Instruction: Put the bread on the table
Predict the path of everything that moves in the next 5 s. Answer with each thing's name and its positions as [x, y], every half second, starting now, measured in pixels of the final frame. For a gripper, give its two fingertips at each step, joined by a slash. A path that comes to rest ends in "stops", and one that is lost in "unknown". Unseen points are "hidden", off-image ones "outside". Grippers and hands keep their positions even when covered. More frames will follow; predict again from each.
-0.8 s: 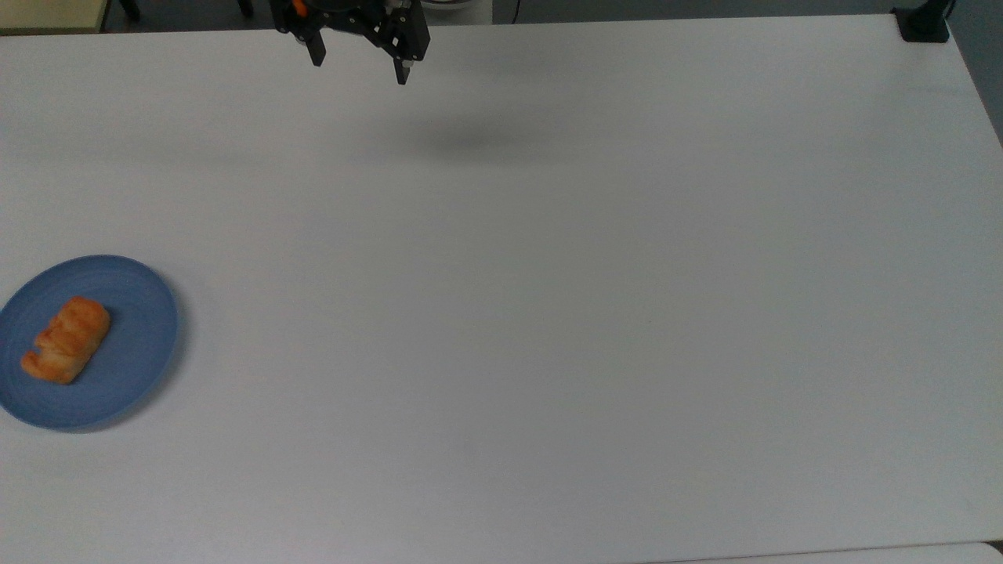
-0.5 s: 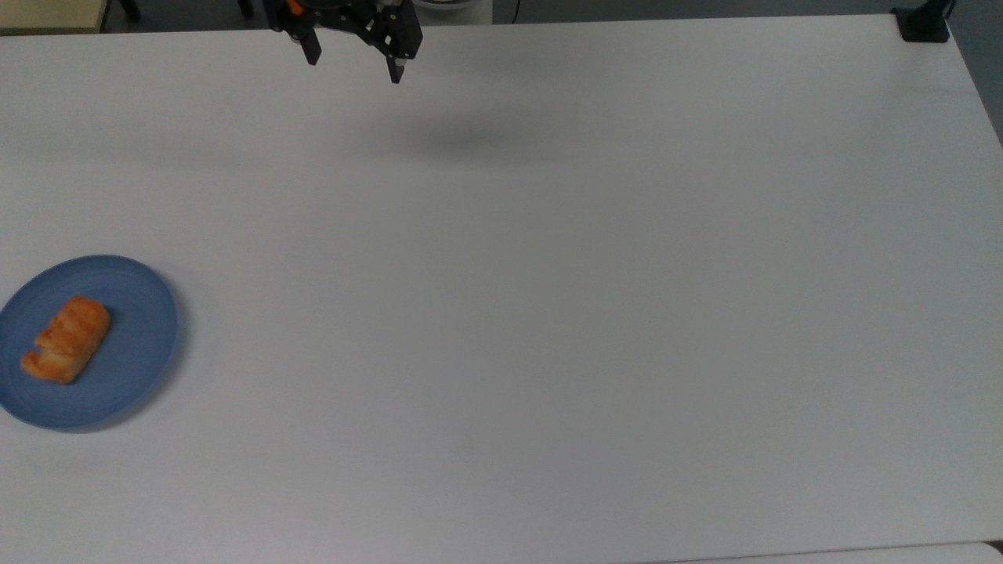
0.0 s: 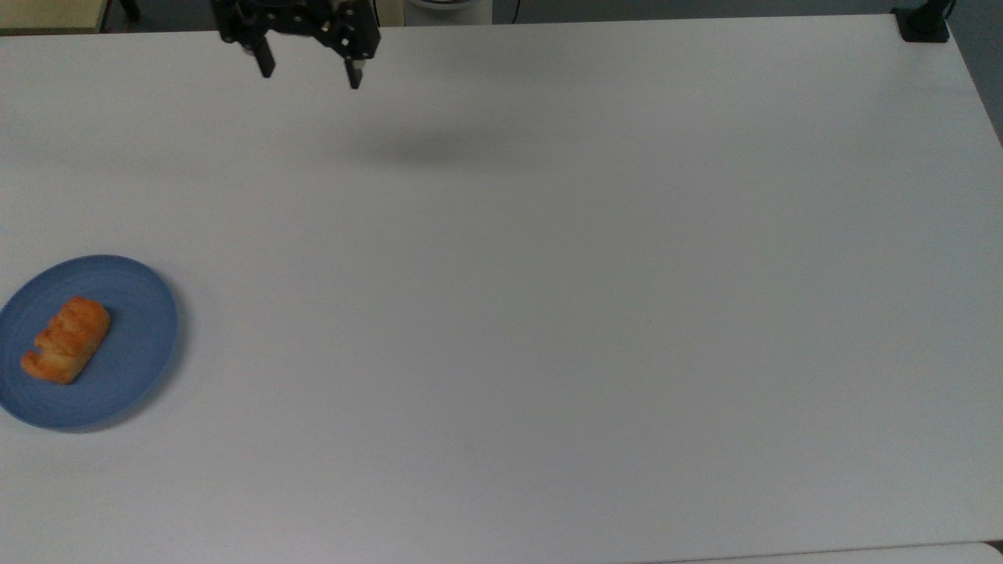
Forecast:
golden bread pastry: [67, 340] [67, 340] [67, 340] [67, 340] [67, 340] [72, 344] [65, 346] [32, 328] [55, 314] [227, 313] [358, 319]
gripper: [274, 73]/[354, 83] [72, 150]/[151, 174] outside/[51, 274] [7, 299]/[68, 334] [35, 319]/[94, 351] [60, 337]/[95, 356] [66, 347]/[75, 352] [4, 327]/[13, 332] [31, 315]/[40, 319] [224, 314]/[234, 316] [361, 321]/[370, 321]

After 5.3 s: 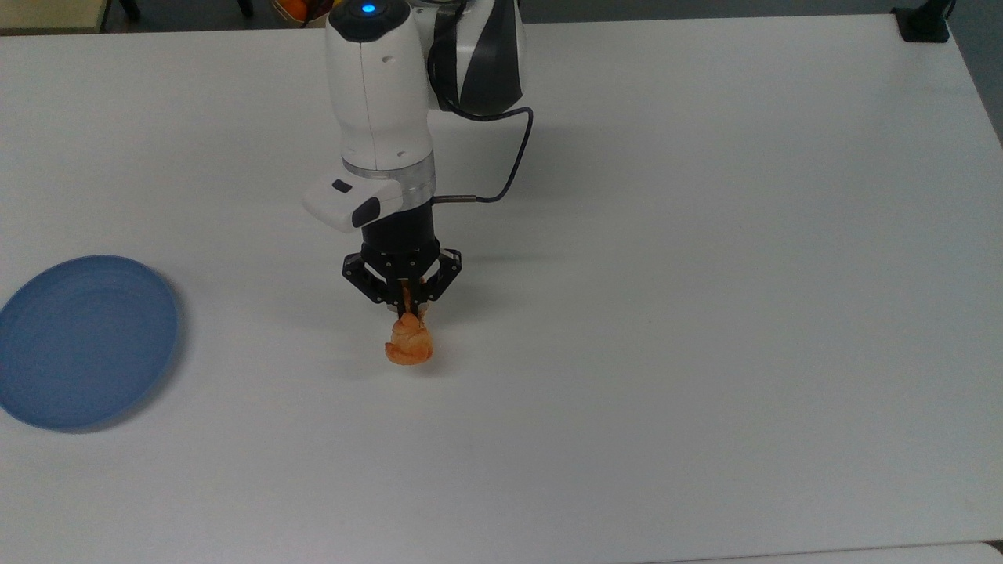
gripper: [405, 324]/[413, 324] [413, 332]/[421, 332] [413, 330]/[422, 330] [412, 330]/[420, 329] [413, 328]/[420, 327] [407, 327]/[426, 325] [406, 327]/[427, 325] [406, 326]/[427, 325] [389, 324]/[443, 318] [381, 320]/[450, 314] [390, 291]/[462, 290]

